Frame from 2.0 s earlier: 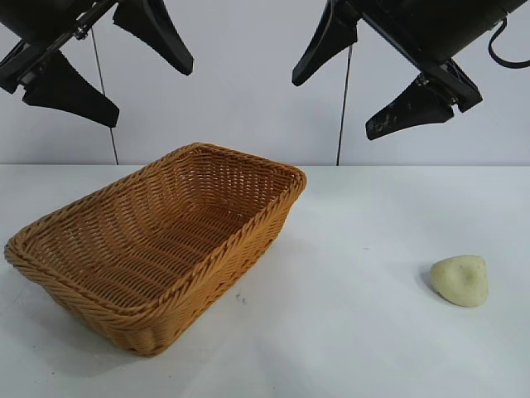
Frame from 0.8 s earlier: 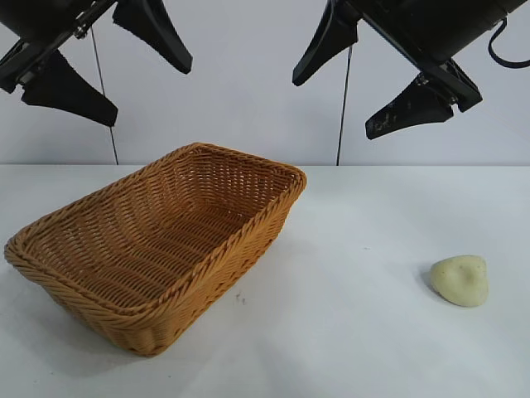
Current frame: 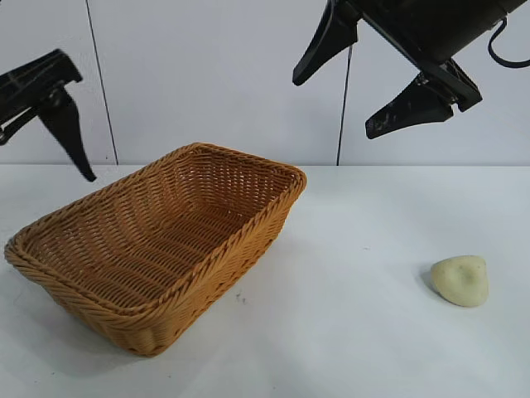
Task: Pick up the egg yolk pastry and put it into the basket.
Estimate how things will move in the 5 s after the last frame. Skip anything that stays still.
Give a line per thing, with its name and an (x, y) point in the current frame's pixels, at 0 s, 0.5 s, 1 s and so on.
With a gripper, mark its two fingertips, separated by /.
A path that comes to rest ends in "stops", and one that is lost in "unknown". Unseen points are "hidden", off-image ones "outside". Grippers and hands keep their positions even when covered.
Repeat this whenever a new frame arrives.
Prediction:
woven wicker basket: (157, 246) (157, 246) (157, 246) (159, 245) (205, 218) (221, 225) (227, 247) stops
robot's left gripper: (19, 238)/(88, 190) outside/(53, 222) (42, 343)/(97, 297) (69, 324)/(80, 315) (84, 245)/(91, 241) (111, 225)/(118, 223) (123, 259)/(129, 257) (104, 272)/(146, 261) (82, 159)/(132, 154) outside/(40, 130) outside

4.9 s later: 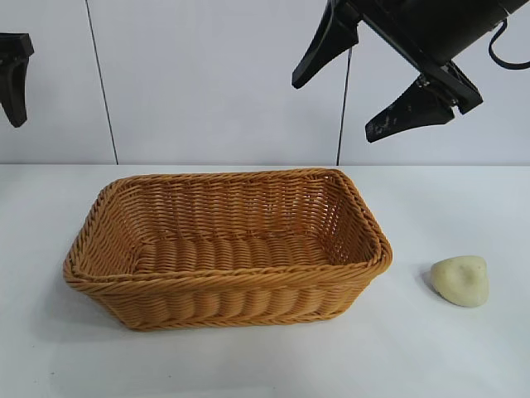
pale yellow egg yolk pastry: (460, 280) (460, 280) (460, 280) (460, 280) (460, 280) (460, 280) (460, 280) (461, 279) (465, 186) (409, 131) (284, 179)
robot's left gripper: outside/(6, 126) outside outside stops
robot's right gripper: (302, 100)/(349, 134) (302, 100)/(349, 134) (302, 100)/(349, 134) (302, 100)/(349, 134) (322, 109)/(372, 135) (441, 163)/(502, 166) (439, 263)/(496, 267) (441, 282)/(469, 285) (454, 203)/(462, 203) (406, 127)/(414, 128) (247, 169)/(255, 169)

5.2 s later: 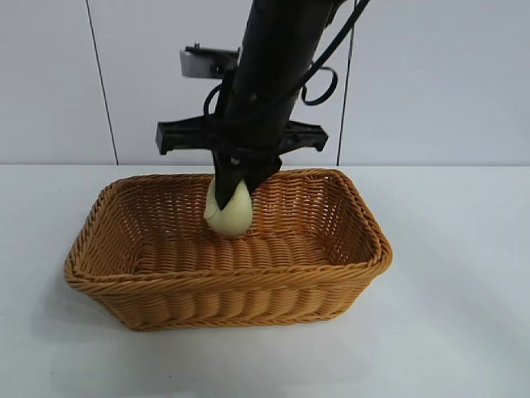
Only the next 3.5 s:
pale yellow egg yolk pastry: (229, 206) (224, 227) (219, 245) stops
robot's right gripper: (219, 211)/(227, 210) (200, 237)/(244, 233) (248, 130)/(300, 129) (399, 108)/(450, 110) (457, 130)/(511, 132) outside outside outside

